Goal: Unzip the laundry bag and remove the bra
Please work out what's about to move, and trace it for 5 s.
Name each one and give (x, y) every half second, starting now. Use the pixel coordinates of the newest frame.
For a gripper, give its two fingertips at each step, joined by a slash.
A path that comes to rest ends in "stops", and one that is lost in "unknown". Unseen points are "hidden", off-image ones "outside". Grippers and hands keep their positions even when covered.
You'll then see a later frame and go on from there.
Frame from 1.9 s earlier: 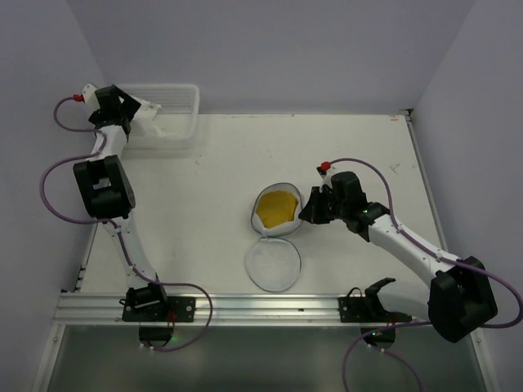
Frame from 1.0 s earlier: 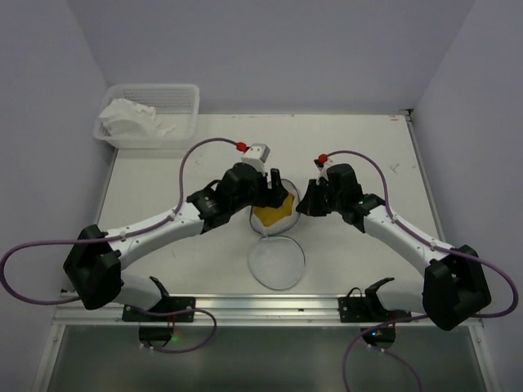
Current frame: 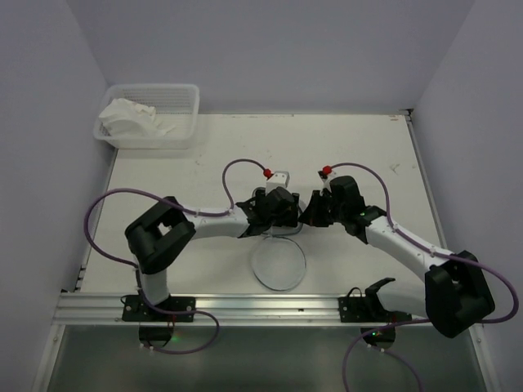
white mesh laundry bag: (279, 238) (271, 238) (264, 238) (258, 238) (279, 241) (285, 238) (282, 242) (279, 246) (278, 246) (277, 239) (273, 223)
yellow bra: hidden hidden hidden (261, 207) (273, 204) (279, 199) (269, 171) (230, 125) (161, 93) (174, 122) (173, 122)
robot's left gripper: (271, 212)/(295, 215) (269, 206)/(294, 208) (258, 210)/(281, 211) (270, 210)/(270, 210) (280, 209)/(280, 209) (283, 212)/(283, 212) (273, 191)/(273, 191) (229, 112)/(229, 112) (162, 88)/(162, 88) (163, 116)/(188, 114) (177, 147)/(201, 142)
robot's right gripper: (299, 219)/(299, 219) (298, 217)/(298, 217) (290, 220)/(290, 220) (287, 219)/(287, 219) (293, 203)/(293, 203) (295, 200)/(295, 200) (299, 213)/(299, 213) (301, 220)/(301, 220) (296, 217)/(296, 217) (288, 205)/(288, 205) (268, 178)/(274, 177)

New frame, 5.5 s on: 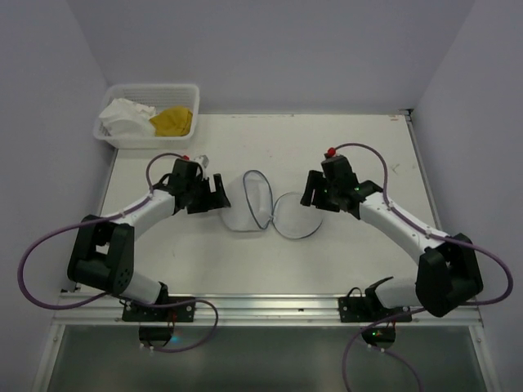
white mesh laundry bag: (270, 207) (269, 208) (272, 209) (292, 199) (299, 205) (294, 211) stops
robot's left gripper: (209, 209)/(230, 205) (214, 215)/(226, 212) (224, 214)/(224, 214) (254, 201)/(254, 201) (281, 209)/(281, 209) (276, 214)/(276, 214) (251, 220)/(259, 218) (238, 223)/(246, 220) (240, 217)/(248, 215) (195, 182)/(219, 175) (129, 152)/(165, 145)
robot's right gripper: (302, 201)/(319, 205) (310, 223)/(322, 231) (308, 224)/(308, 224) (329, 196)/(329, 196) (303, 200)/(303, 200) (278, 216)/(278, 216) (270, 220)/(270, 220) (268, 220)/(270, 219) (259, 219)/(270, 216) (292, 170)/(318, 171) (371, 155)/(405, 159)

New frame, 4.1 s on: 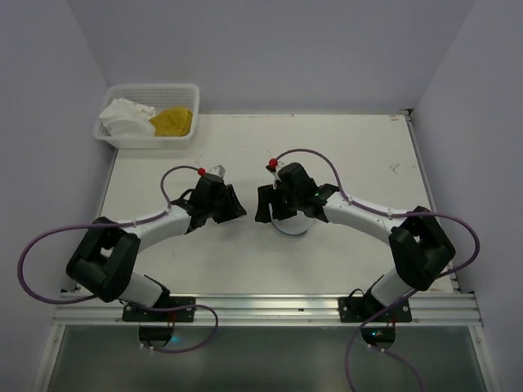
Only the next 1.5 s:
robot's left gripper: (236, 215)/(245, 212) (182, 171)/(209, 163) (117, 154)/(154, 146) (90, 170)/(129, 160)
robot's right gripper: (256, 218)/(272, 214) (310, 159)/(337, 162) (380, 159)/(415, 163) (405, 170)/(443, 172)

